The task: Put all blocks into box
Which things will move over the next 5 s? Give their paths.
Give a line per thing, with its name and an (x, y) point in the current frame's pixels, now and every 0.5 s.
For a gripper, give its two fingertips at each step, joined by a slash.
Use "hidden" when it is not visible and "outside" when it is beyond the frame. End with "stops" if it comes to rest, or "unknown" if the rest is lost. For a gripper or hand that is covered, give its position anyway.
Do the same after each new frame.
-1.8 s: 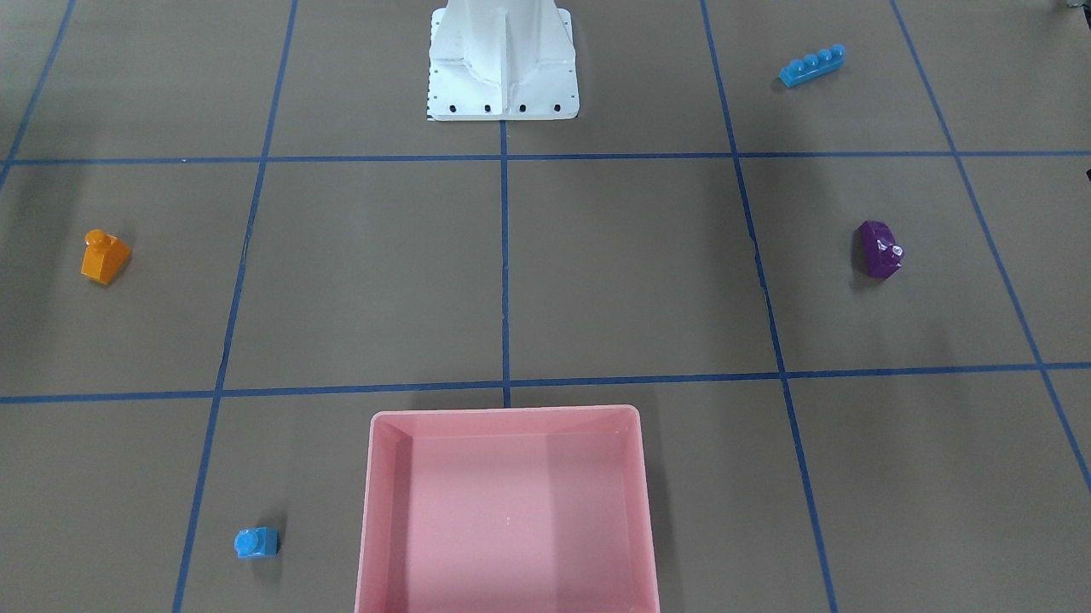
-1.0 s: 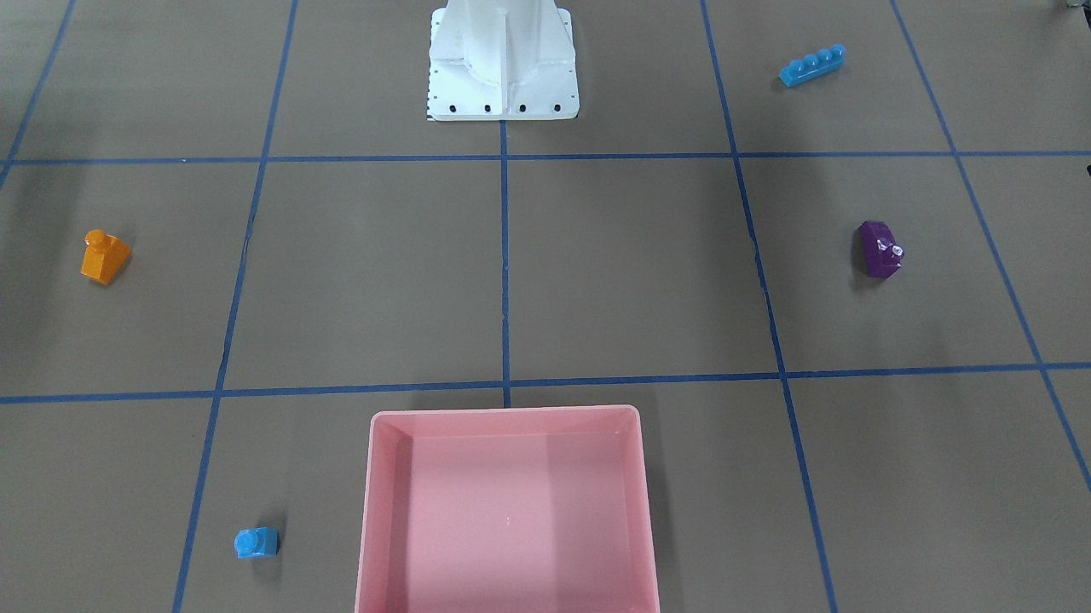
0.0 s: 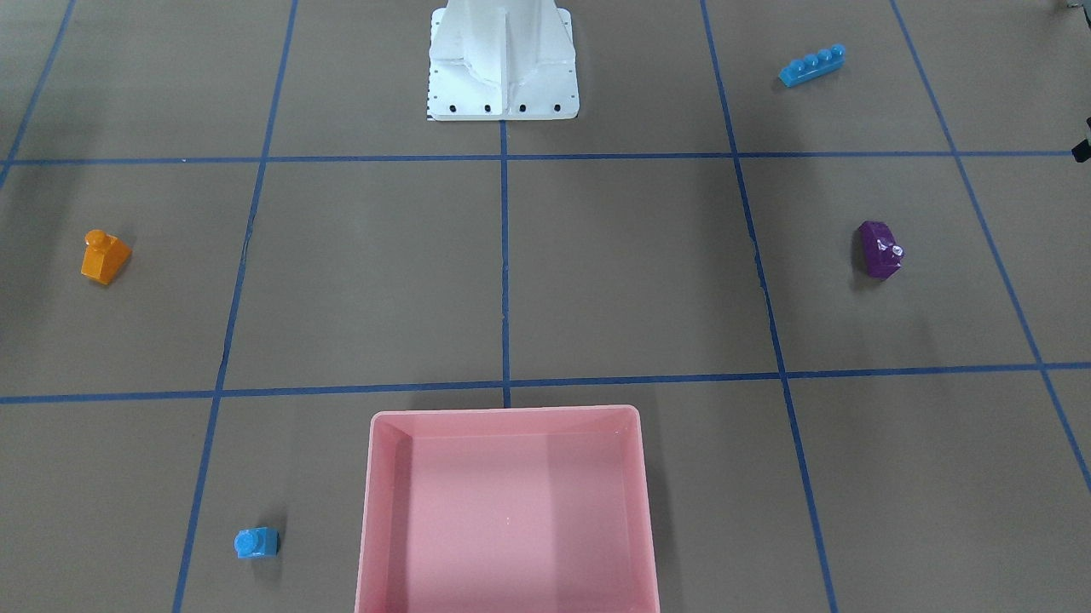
orange block: (106, 257) (106, 257) (106, 257) (108, 257) (118, 259) (128, 260) (189, 302) (297, 382) (404, 462) (447, 486) (473, 495)
purple block: (880, 250) (880, 250) (880, 250) (880, 250) (880, 250) (880, 250) (880, 250) (880, 250) (880, 250) (867, 255) (851, 260)
robot's left gripper: outside/(1077, 159) outside/(1068, 155) outside/(1067, 155) outside/(1067, 156) outside/(1067, 156) (1084, 180)/(1028, 173) (991, 202)/(937, 197) (948, 231)/(893, 226) (925, 237)/(870, 232) (910, 245)/(855, 241) (894, 259)/(860, 256)
robot's right gripper: outside outside (39, 239)/outside (108, 252)/(56, 241) (128, 260)/(79, 250) (132, 257)/(108, 252) (180, 285)/(161, 281) (296, 362)/(272, 356) (428, 449)/(401, 438) (480, 489)/(450, 476) (500, 497)/(429, 467)

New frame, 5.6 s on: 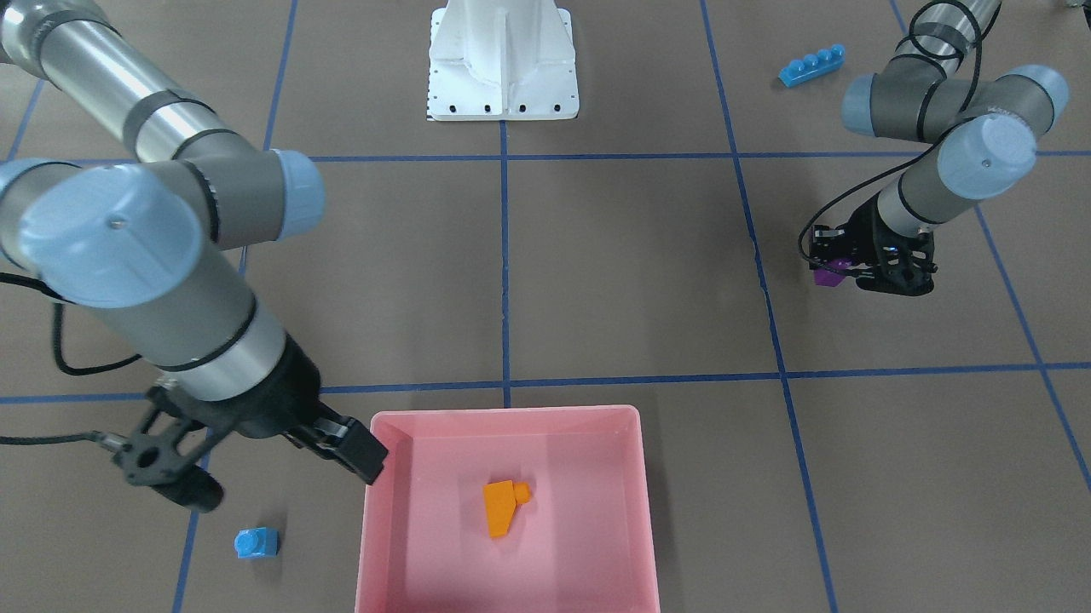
orange block: (505, 506) (505, 506) (505, 506) (505, 506) (488, 505) (470, 504) stops
purple block: (832, 267) (743, 333) (654, 400) (565, 466) (567, 457) (569, 448) stops
robot's left gripper: (832, 269)/(811, 266) (721, 304)/(698, 302) (606, 389)/(579, 393) (568, 463)/(538, 468) (577, 459)/(502, 472) (560, 409)/(482, 422) (558, 387)/(480, 400) (573, 380)/(497, 392) (690, 315)/(627, 320) (797, 226)/(735, 217) (845, 183)/(788, 164)
robot's right gripper: (378, 475)/(312, 443) (137, 398)/(75, 383) outside outside outside outside outside outside outside outside outside

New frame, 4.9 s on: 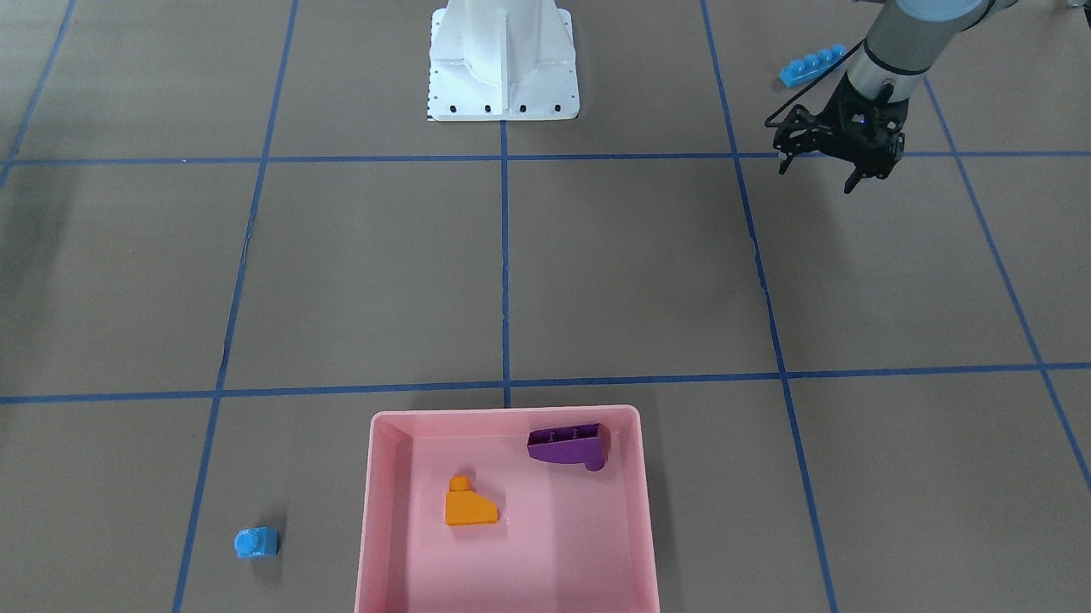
green block: hidden hidden hidden (421, 504) (447, 535) (473, 566) (486, 581) stops
long blue block: (811, 66) (811, 66) (811, 66) (811, 66) (809, 66) (807, 65) (800, 65) (784, 77) (743, 141) (702, 205) (668, 284)
robot's left gripper: (842, 190)/(783, 172) (848, 140)/(800, 114) (850, 112)/(809, 82) (842, 97)/(806, 64) (826, 87)/(794, 55) (819, 77)/(789, 47) (808, 73)/(795, 61) (794, 80)/(780, 70) (760, 112)/(744, 100) (715, 184)/(696, 171) (663, 322)/(638, 310)
robot's right gripper: outside (97, 367)/(75, 367) (342, 427)/(316, 421) (453, 490)/(426, 480) (466, 518)/(401, 494) (327, 558)/(253, 531) (281, 549)/(210, 527) (281, 545)/(213, 523) (277, 536)/(211, 518) (276, 532)/(231, 521) (257, 548)/(257, 548)

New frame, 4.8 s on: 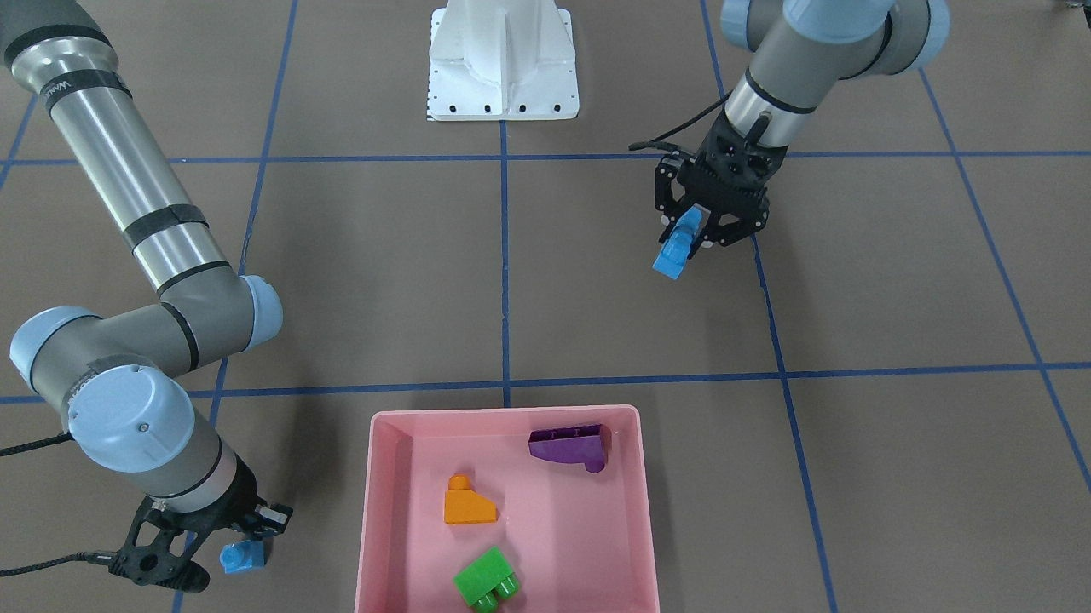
long blue block: (678, 242) (654, 341) (629, 441) (597, 524) (546, 560) (529, 557) stops
small blue block: (244, 555) (244, 558) (244, 560) (243, 562) (241, 560) (240, 582) (310, 600) (415, 571) (455, 496) (452, 451) (452, 451)
robot's left gripper: (687, 254)/(665, 242) (640, 403)/(612, 393) (631, 460)/(600, 451) (618, 526)/(585, 519) (606, 561)/(541, 549) (637, 555)/(541, 533) (810, 472)/(729, 443) (967, 438)/(887, 403) (1057, 421)/(976, 392) outside/(1054, 351) outside/(1074, 272)
robot's right gripper: (266, 535)/(255, 532) (247, 558)/(247, 558) (256, 566)/(209, 556) (275, 554)/(207, 540) (265, 552)/(226, 544) (262, 566)/(235, 560) (321, 604)/(291, 596) (453, 561)/(422, 550) (455, 520)/(382, 499) (192, 394)/(112, 383) outside

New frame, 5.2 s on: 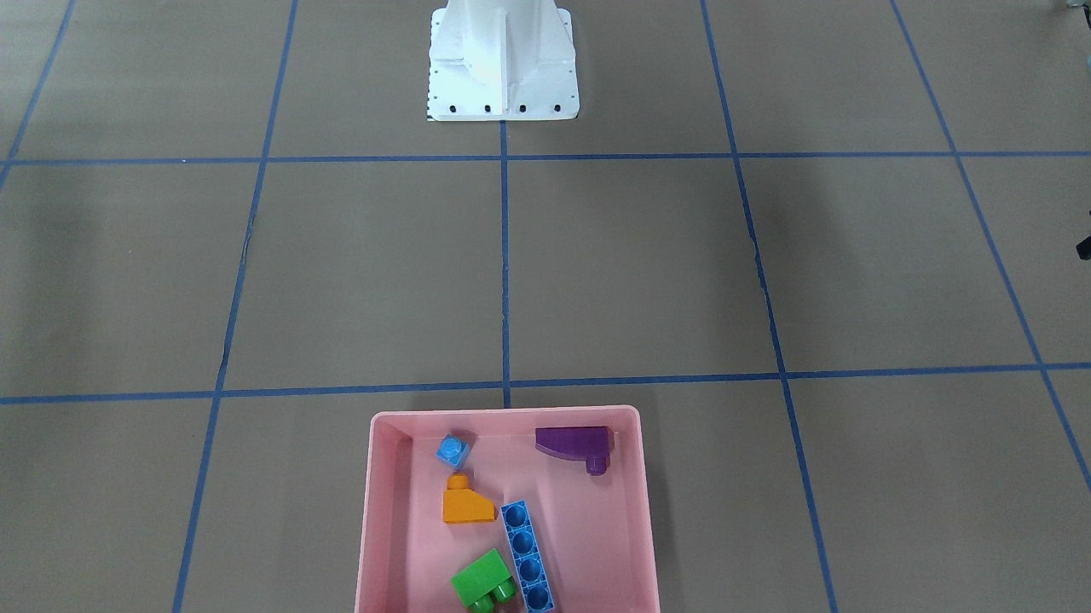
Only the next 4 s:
robot's left gripper: outside/(1081, 256) outside/(1079, 231) outside/(1071, 196) outside/(1070, 184) outside/(1081, 180) outside/(1081, 178) stops

